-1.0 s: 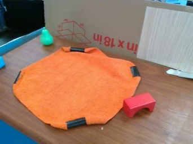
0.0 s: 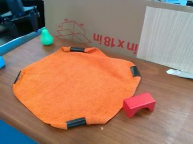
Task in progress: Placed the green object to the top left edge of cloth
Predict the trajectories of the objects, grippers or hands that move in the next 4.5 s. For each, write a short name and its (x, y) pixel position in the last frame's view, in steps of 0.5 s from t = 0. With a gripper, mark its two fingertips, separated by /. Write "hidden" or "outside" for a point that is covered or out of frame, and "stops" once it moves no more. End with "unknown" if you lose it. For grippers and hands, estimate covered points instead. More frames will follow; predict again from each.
green toy pear: (46, 38) (46, 38) (46, 38) (47, 38) (48, 38) (51, 38) (59, 41) (65, 48) (65, 51) (67, 53)
robot gripper: (16, 36)/(36, 28) (29, 35)/(47, 28) (41, 39)/(58, 33) (43, 39)/(57, 34) (44, 39)/(55, 34) (46, 39)/(55, 35) (54, 42)/(63, 38) (59, 47)/(69, 44) (60, 49)/(70, 47) (62, 51)/(71, 48)

